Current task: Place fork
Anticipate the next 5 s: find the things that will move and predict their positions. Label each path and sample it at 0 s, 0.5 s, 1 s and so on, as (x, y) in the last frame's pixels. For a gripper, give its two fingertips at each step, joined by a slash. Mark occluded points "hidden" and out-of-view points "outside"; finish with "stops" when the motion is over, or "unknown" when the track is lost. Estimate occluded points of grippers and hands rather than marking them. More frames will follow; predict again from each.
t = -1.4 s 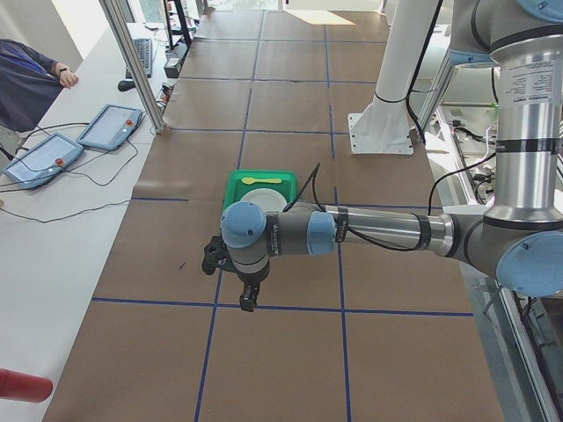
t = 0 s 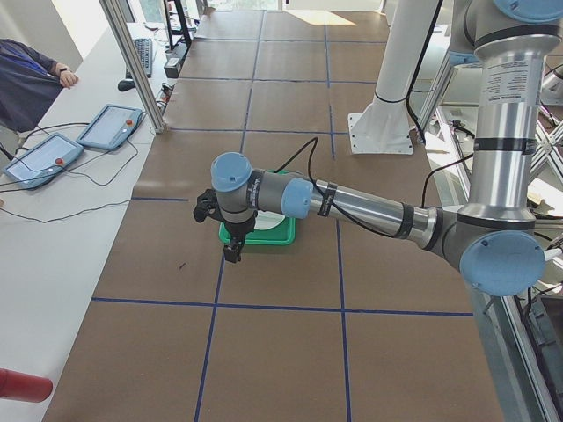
black robot gripper: (231, 262)/(236, 259) (240, 237)/(243, 234) (251, 225)/(253, 222) (255, 226)/(257, 223) (259, 228)/(260, 224) (263, 226)/(263, 222) (265, 223)/(266, 220) (266, 219)/(267, 217) (267, 215)/(268, 214) (261, 217)/(262, 215) (257, 220)/(257, 218)

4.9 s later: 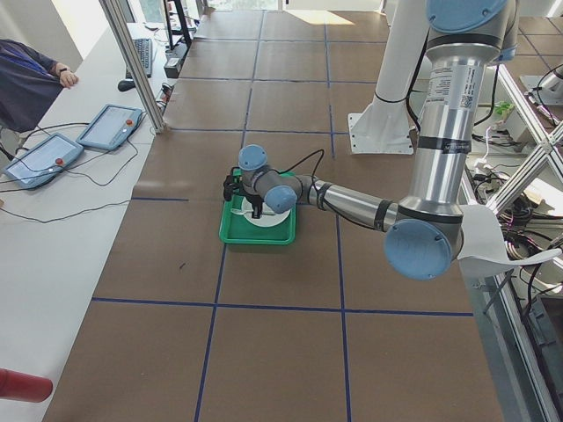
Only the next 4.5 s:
pale green plastic fork: (252, 213) (256, 221) (259, 229) (260, 233) (260, 233) hidden hidden hidden hidden hidden
black robot gripper: (256, 218)/(257, 216) (258, 226)/(259, 223) (260, 233)/(261, 231) (256, 243)/(257, 240) (248, 260)/(249, 257) (249, 285)/(250, 281) (249, 310)/(251, 305) (248, 315)/(251, 310) (247, 313)/(250, 307) (246, 310)/(249, 305)

